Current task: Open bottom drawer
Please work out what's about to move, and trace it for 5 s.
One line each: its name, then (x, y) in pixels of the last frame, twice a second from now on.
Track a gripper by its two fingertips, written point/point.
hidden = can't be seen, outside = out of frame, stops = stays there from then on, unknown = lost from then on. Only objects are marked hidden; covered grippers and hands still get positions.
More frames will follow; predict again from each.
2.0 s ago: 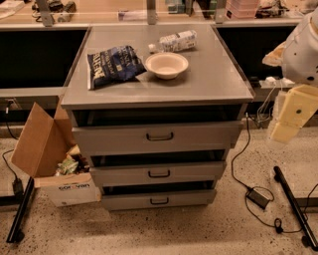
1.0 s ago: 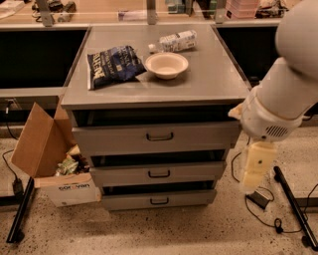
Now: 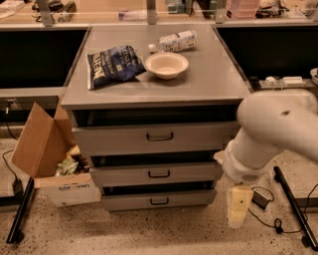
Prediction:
robot gripper with yellow fingers: (214, 156)/(235, 226) (208, 171)/(227, 235) (207, 177)/(225, 238) (206, 183)/(225, 240) (204, 187)/(223, 241) (200, 191)/(220, 241) (197, 194)/(216, 240) (196, 194)/(215, 239) (196, 196)/(215, 238) (194, 195)/(212, 234) (192, 192)/(210, 230)

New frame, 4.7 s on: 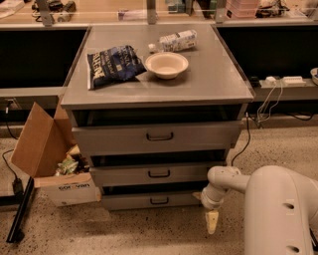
grey drawer with black handle: (159, 198) (159, 198) (159, 198) (159, 198) (159, 198) (159, 199) (159, 206) (160, 212) stops
robot gripper with yellow fingers: (193, 194)/(211, 233) (192, 191)/(209, 229) (192, 188)/(208, 225) (191, 189)/(204, 226) (189, 189)/(202, 226) (187, 191)/(199, 224) (190, 206)/(196, 225) (192, 219)/(195, 228) stops

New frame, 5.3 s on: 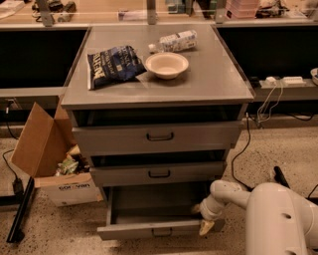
grey drawer with black handle: (160, 212) (160, 212) (160, 212) (160, 213) (160, 214) (161, 217) (161, 220) stops
robot gripper with yellow fingers: (192, 211)/(201, 235) (189, 204)/(205, 242) (185, 207)/(200, 246) (182, 213)/(197, 250) (181, 221)/(196, 253) (182, 228)/(190, 251) (183, 235)/(189, 252) (183, 236)/(188, 250) (183, 238)/(188, 252) (183, 239)/(189, 253) (182, 233)/(197, 253)

